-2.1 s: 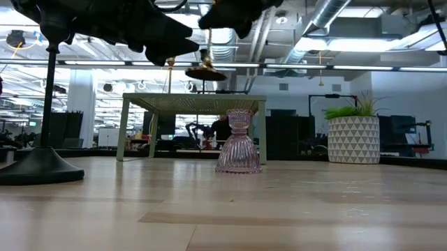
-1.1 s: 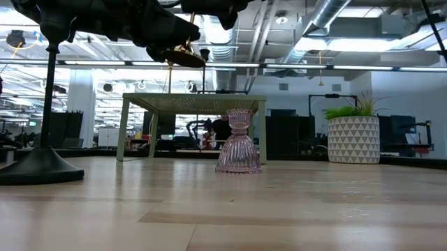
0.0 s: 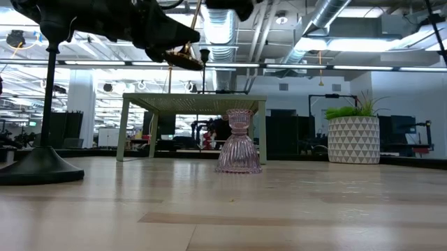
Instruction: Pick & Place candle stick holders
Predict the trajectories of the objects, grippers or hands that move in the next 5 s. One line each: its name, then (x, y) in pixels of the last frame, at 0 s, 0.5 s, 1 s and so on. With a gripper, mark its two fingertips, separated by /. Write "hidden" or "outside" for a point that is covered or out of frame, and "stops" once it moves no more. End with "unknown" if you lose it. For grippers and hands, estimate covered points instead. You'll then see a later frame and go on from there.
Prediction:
medium gold candlestick holder: (193, 28) (170, 22) (155, 33) (153, 54) (157, 68) stops
robot's left gripper: (197, 39)/(197, 39) (174, 32)/(174, 32) (151, 49)/(151, 49) (156, 70)/(156, 70) (159, 84)/(160, 84) (161, 88)/(162, 88) (157, 85)/(161, 84) (154, 84)/(157, 83) (148, 65)/(148, 63) (141, 46)/(141, 46) (140, 37)/(140, 37)
robot's right gripper: (208, 0)/(207, 3) (245, 9)/(245, 10) (247, 18)/(247, 18) (248, 28)/(248, 28) (253, 20)/(253, 20) (252, 16)/(252, 16) (252, 15)/(252, 15) (256, 24)/(256, 24) (288, 27)/(288, 27) (354, 37)/(354, 37) (436, 59)/(436, 59)

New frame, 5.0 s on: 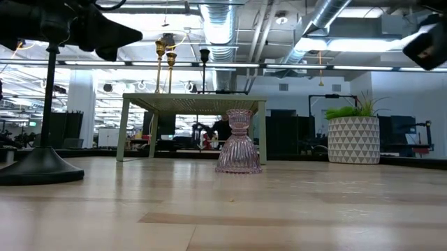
robot's left gripper: (140, 37)/(140, 37) (141, 30)/(141, 30) (142, 27)/(141, 27) (142, 26)/(142, 26) stops
robot's right gripper: (436, 59)/(436, 59) outside outside outside outside outside outside outside outside outside outside

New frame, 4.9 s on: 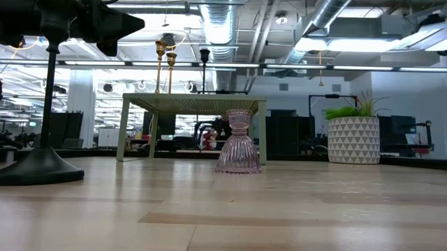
tall gold candlestick holder: hidden hidden (319, 37) (227, 31) (186, 38) (171, 32) (171, 31) (172, 32) (168, 31) (163, 29) (157, 27)
robot's left gripper: (143, 25)/(143, 25) (148, 43)/(148, 43) (155, 51)/(153, 47) (165, 46)/(161, 39) (165, 44)/(162, 35) (173, 52)/(171, 46) (181, 54)/(180, 50) (181, 53)/(180, 51) (181, 53)/(181, 52) (181, 55)/(181, 54) (167, 41)/(167, 41)
robot's right gripper: outside outside (313, 3)/(313, 3) outside (185, 25)/(185, 25) (174, 7)/(174, 7) (174, 6)/(174, 6) (175, 7)/(175, 7) (176, 7)/(176, 9) (186, 14)/(185, 18) outside

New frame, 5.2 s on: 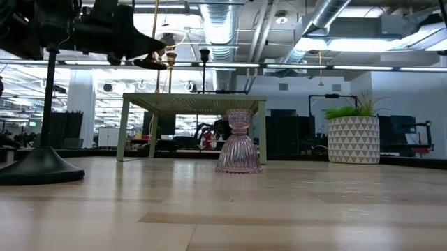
tall gold candlestick holder: (154, 27) (160, 42) (167, 51) (177, 58) stops
robot's left gripper: (162, 47)/(162, 46) (165, 66)/(166, 66) (172, 73)/(172, 73) (185, 80)/(185, 80) (182, 80)/(186, 79) (171, 64)/(174, 62) (155, 49)/(155, 46) (145, 42)/(145, 42) (140, 41)/(140, 41) (139, 55)/(139, 55) (111, 53)/(110, 53)
robot's right gripper: outside (242, 31)/(242, 31) (262, 37)/(262, 37) (260, 35)/(260, 35) (260, 35)/(260, 35) (260, 35)/(260, 35) (259, 25)/(259, 25) (271, 41)/(271, 41) (283, 66)/(283, 66) (285, 92)/(285, 92) (278, 93)/(278, 93)

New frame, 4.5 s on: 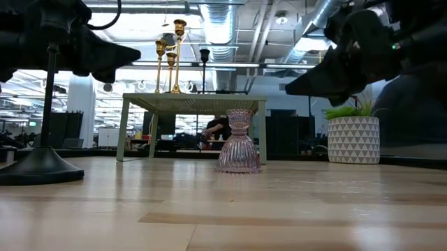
black candlestick holder: (48, 93) (48, 93) (48, 93) (48, 93) (48, 93) (47, 93) (47, 93) (46, 93) (111, 71) (167, 62) (189, 58)
robot's left gripper: (139, 55)/(139, 55) (111, 53)/(110, 53) (75, 76)/(75, 76) (22, 68)/(21, 68) (53, 86)/(41, 82) (59, 94)/(20, 82) (58, 100)/(34, 94) (58, 97)/(55, 96) (123, 69)/(122, 68) (179, 68)/(179, 67) (197, 61)/(197, 60)
robot's right gripper: (285, 92)/(285, 92) (278, 93)/(278, 93) (279, 87)/(279, 87) (277, 81)/(277, 81) (277, 81)/(277, 81) (277, 81)/(277, 81) (277, 81)/(277, 81) (277, 81)/(277, 81) (269, 67)/(269, 67) (241, 42)/(241, 42) (218, 35)/(218, 35)

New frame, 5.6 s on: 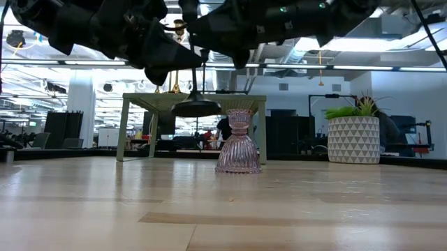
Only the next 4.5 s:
black candlestick holder: (193, 56) (194, 56) (202, 53) (209, 50) (213, 50) (205, 62) (204, 68) stops
robot's left gripper: (198, 62)/(198, 61) (199, 61)/(198, 60) (193, 51)/(192, 49) (161, 45)/(160, 44) (141, 23)/(140, 23) stops
robot's right gripper: (188, 30)/(190, 41) (181, 37)/(182, 37) (185, 37)/(185, 37) (210, 23)/(210, 23) (205, 35)/(205, 35) (196, 56)/(196, 56) (200, 63)/(200, 63) (196, 59)/(198, 61) (203, 55)/(207, 60) (221, 75)/(225, 81)

